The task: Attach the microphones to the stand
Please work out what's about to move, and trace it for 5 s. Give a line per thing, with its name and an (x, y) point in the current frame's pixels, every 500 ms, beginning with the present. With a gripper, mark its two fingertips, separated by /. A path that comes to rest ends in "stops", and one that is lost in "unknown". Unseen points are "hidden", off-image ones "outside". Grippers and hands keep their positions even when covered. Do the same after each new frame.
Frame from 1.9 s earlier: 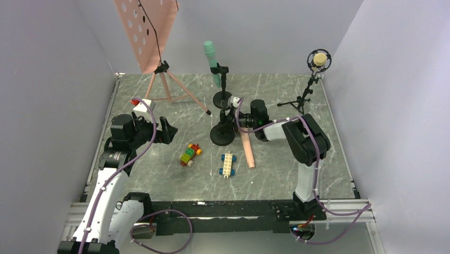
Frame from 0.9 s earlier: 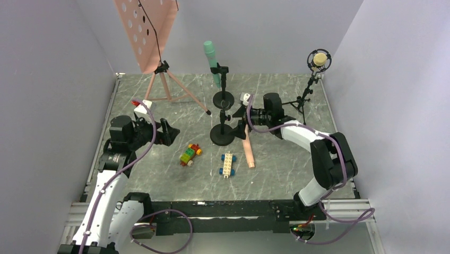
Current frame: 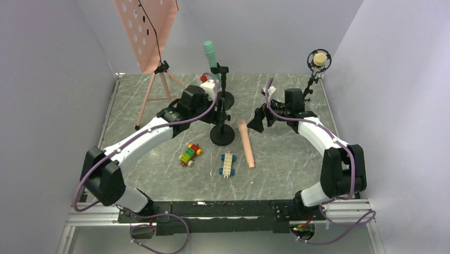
pink microphone: (247, 143) (247, 143) (247, 143) (247, 143) (247, 143) (247, 143) (248, 143) (251, 143) (255, 141) (260, 128) (254, 134)
robot's left gripper: (214, 112)/(227, 117) (221, 109)/(229, 112) (223, 110)/(226, 111) (217, 112)/(219, 114) (211, 107)/(221, 119) (190, 101)/(206, 116) (181, 119)/(197, 129) (187, 121)/(201, 129) (197, 118)/(207, 122) (214, 122)/(221, 125) (233, 122)/(242, 128)
robot's right gripper: (247, 125)/(257, 114) (248, 127)/(257, 117) (249, 126)/(258, 116) (250, 129)/(258, 118) (247, 131)/(256, 122) (243, 128)/(257, 127) (240, 138)/(254, 135) (245, 139)/(255, 137) (251, 140)/(256, 139) (256, 126)/(260, 124) (251, 137)/(252, 133)

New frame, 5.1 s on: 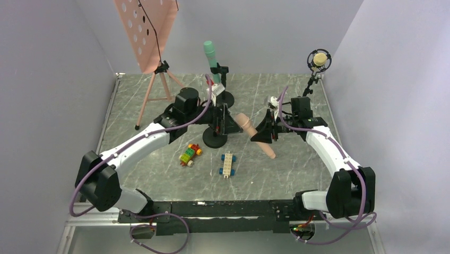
pink microphone: (254, 135) (255, 136) (255, 137) (251, 136) (241, 136) (217, 117) (199, 104) (194, 103) (197, 103) (201, 102) (206, 100)
robot's left gripper: (234, 124)/(243, 130) (241, 130)/(250, 135) (245, 127)/(253, 131) (248, 128)/(253, 130) (240, 129)/(246, 133) (210, 114)/(218, 120) (192, 97)/(201, 104) (189, 94)/(199, 101) (190, 100)/(199, 106) (193, 96)/(202, 102) (199, 91)/(208, 97)
robot's right gripper: (251, 138)/(252, 133) (251, 140)/(251, 135) (251, 140)/(251, 135) (251, 141)/(251, 135) (251, 147)/(251, 131) (253, 136)/(258, 120) (241, 106)/(240, 98) (228, 106)/(228, 106) (227, 113)/(227, 113) (225, 122)/(225, 121) (227, 119)/(227, 117)

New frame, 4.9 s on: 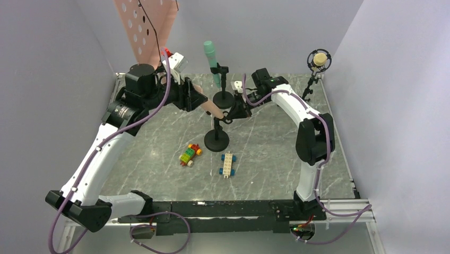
pink microphone: (205, 100) (208, 99) (211, 99) (212, 99) (213, 99) (214, 102) (217, 105) (219, 108) (222, 110) stops
robot's left gripper: (199, 92)/(207, 98) (200, 89)/(209, 96) (204, 89)/(212, 95) (206, 89)/(214, 94) (206, 91)/(214, 96) (208, 94)/(216, 99) (211, 98)/(218, 103) (211, 100)/(218, 105) (213, 103)/(220, 108) stops
robot's right gripper: (227, 119)/(227, 118) (227, 120)/(226, 116) (228, 120)/(226, 116) (228, 121)/(226, 116) (228, 121)/(226, 116) (228, 122)/(226, 115) (230, 122)/(227, 114) (232, 123)/(229, 114) (237, 120)/(235, 110) stops

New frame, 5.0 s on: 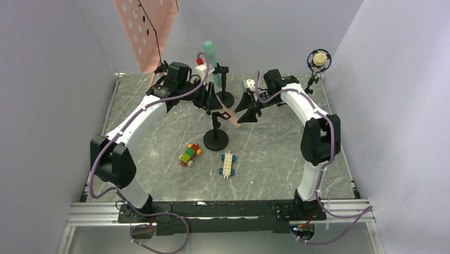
pink microphone: (224, 111) (226, 112) (226, 112) (226, 112) (226, 112) (226, 112) (226, 112) (226, 112) (228, 112) (247, 101) (261, 87)
black round-base microphone stand: (217, 133) (217, 133) (217, 133) (218, 133) (218, 133) (218, 133) (218, 133) (218, 133) (219, 133) (237, 120) (252, 104)
robot's left gripper: (215, 103)/(222, 107) (217, 104)/(224, 107) (219, 105)/(225, 109) (212, 101)/(226, 107) (201, 97)/(215, 109) (178, 117)/(194, 131) (171, 121)/(189, 135) stops
robot's right gripper: (237, 122)/(235, 112) (238, 123)/(235, 113) (238, 123)/(235, 113) (238, 125)/(235, 114) (239, 123)/(236, 106) (227, 123)/(222, 105) (225, 125)/(220, 111) (225, 125)/(220, 113) (226, 121)/(223, 114) (239, 110)/(239, 103) (255, 91)/(258, 85)

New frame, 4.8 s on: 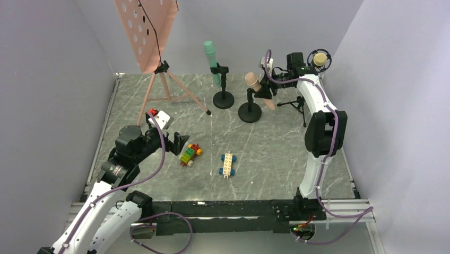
pink microphone: (259, 90) (264, 81) (267, 81) stops
black round-base microphone stand: (251, 107) (254, 97) stops
robot's left gripper: (171, 122)/(189, 135) (171, 122)/(189, 135) (171, 122)/(189, 135) (170, 122)/(188, 135) (166, 123)/(185, 134) (143, 122)/(165, 126) (141, 126)/(164, 129) (145, 126)/(167, 130) stops
robot's right gripper: (254, 96)/(255, 89) (258, 84)/(261, 79) (257, 83)/(264, 72) (262, 71)/(271, 55) (285, 94)/(300, 81) (293, 112)/(314, 108) (295, 117)/(316, 116) (300, 116)/(320, 117) stops

